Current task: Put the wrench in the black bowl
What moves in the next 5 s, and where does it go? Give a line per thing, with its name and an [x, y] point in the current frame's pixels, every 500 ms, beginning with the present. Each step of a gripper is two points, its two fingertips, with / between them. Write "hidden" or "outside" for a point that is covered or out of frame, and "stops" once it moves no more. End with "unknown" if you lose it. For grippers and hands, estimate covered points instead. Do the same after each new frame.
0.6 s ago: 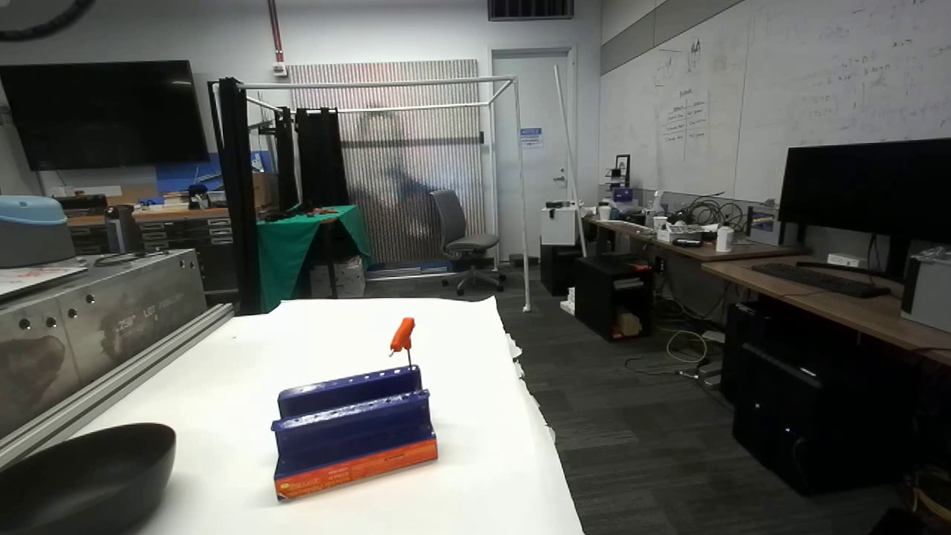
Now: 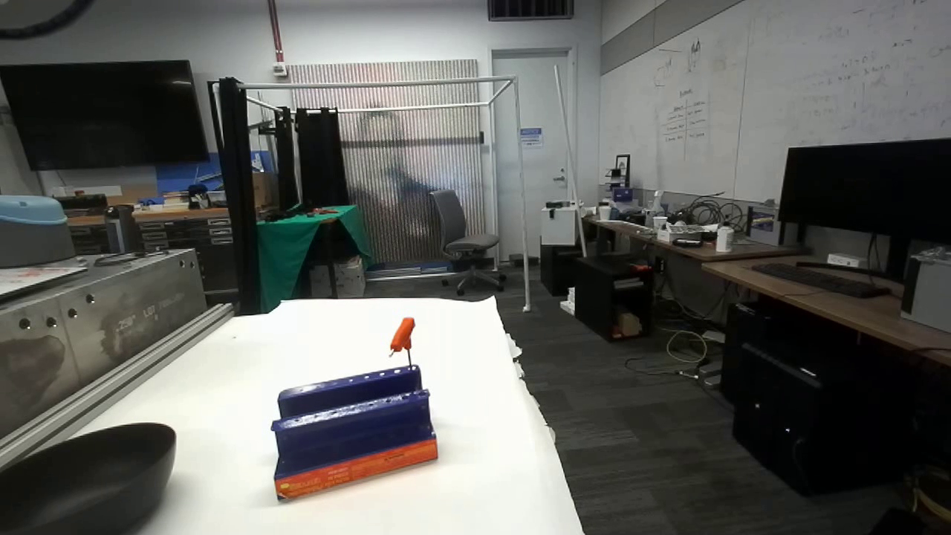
orange T-handle hex wrench: [404, 345] [404, 345] [404, 345] [404, 345] [404, 345] [404, 345] [404, 345] [404, 345] [403, 343] [397, 333] [390, 323]
gripper: outside outside [59, 267]/outside [64, 266]/outside [65, 268]/outside [230, 241]/[164, 233] [359, 271]/[307, 258] [403, 314]/[356, 300] [415, 339]/[370, 325] [418, 349]/[388, 339] [407, 348]/[397, 345]

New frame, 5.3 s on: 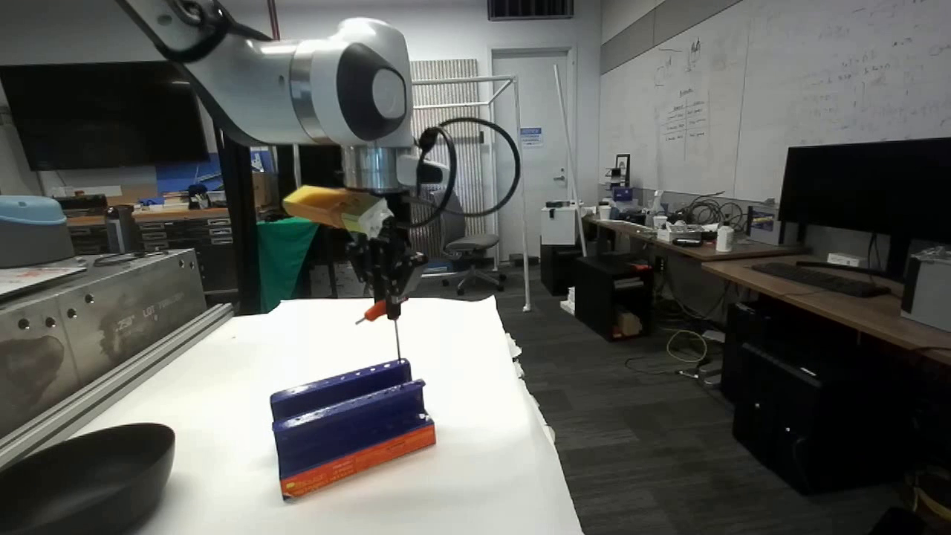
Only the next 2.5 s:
orange T-handle hex wrench: [386, 318] [268, 271] [143, 298] [54, 420] [80, 461] [122, 453]
gripper: [394, 321]/[384, 317] [288, 217]/[280, 212] [154, 306]/[150, 296] [34, 433]/[35, 416] [69, 469]/[67, 454] [115, 459]/[107, 414]

